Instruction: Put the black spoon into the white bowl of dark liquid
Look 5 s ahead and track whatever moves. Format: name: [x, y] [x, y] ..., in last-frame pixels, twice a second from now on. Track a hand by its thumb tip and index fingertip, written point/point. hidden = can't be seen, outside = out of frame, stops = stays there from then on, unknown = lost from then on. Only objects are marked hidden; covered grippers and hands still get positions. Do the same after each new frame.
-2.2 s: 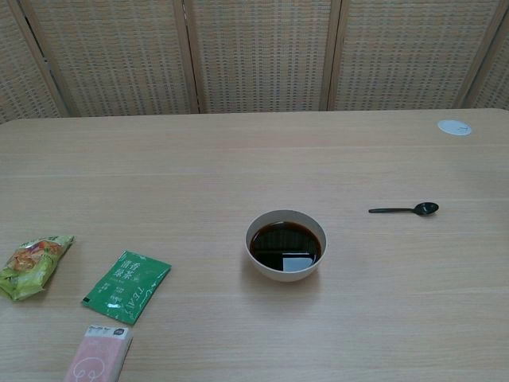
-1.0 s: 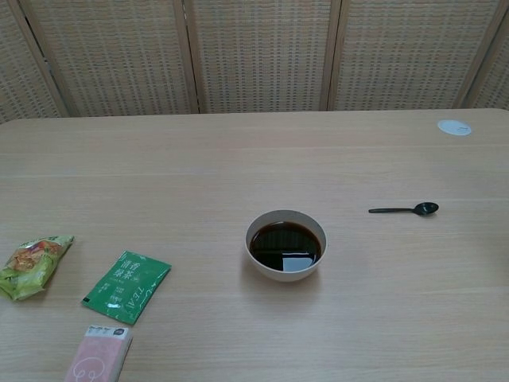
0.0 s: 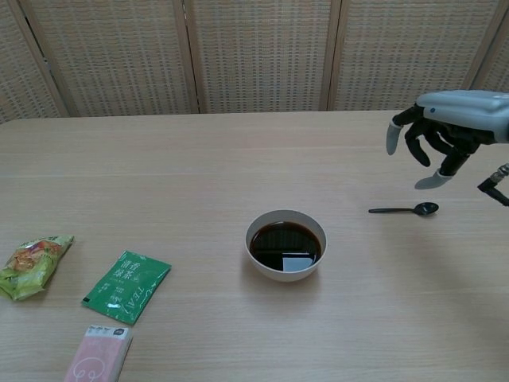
black spoon: [406, 209] [406, 209] [406, 209] [406, 209] [406, 209] [406, 209] [406, 209] [402, 205] [400, 203] [388, 194] [366, 194]
robot hand: [416, 187]/[391, 154] [377, 192]/[370, 172] [369, 198]/[365, 185] [372, 199]/[370, 190] [373, 206]/[371, 198] [379, 208]/[377, 202] [379, 212]/[378, 206] [378, 211]/[378, 207] [376, 211]/[375, 208] [365, 196]/[364, 193] [342, 181]/[341, 177]

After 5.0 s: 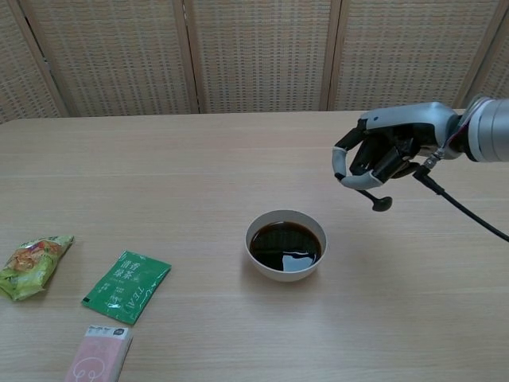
black spoon: [366, 194] [307, 208] [279, 214] [264, 219] [265, 226] [275, 234] [270, 240] [269, 238] [269, 241] [266, 242] [271, 241]
robot hand: [342, 181]/[341, 177] [285, 186]/[286, 178] [258, 192]/[259, 185] [244, 200]/[246, 194] [246, 209]/[247, 204] [256, 219]/[258, 214] [250, 229]/[251, 223] [250, 226]/[251, 221] [250, 231]/[251, 225] [246, 232]/[248, 226] [252, 231]/[254, 225]

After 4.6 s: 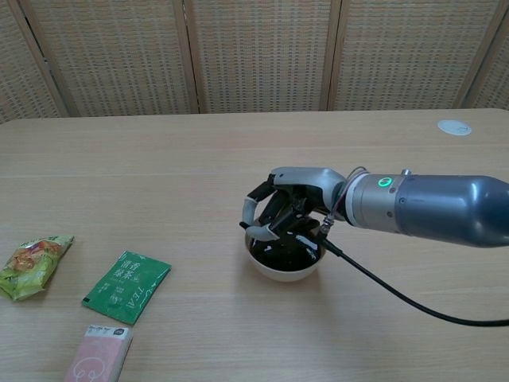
black spoon: [266, 241] [273, 241] [265, 245] [270, 236] [271, 237] [273, 239] [277, 243] [279, 251] stops
robot hand: [246, 231]/[247, 225] [254, 231]/[255, 225] [245, 237]/[246, 231] [251, 225]/[252, 220] [252, 226]/[253, 221] [255, 229]/[256, 223] [259, 234]/[262, 225] [263, 236]/[267, 218] [277, 204]/[278, 183] [330, 168]/[332, 148] [415, 141]/[418, 122]

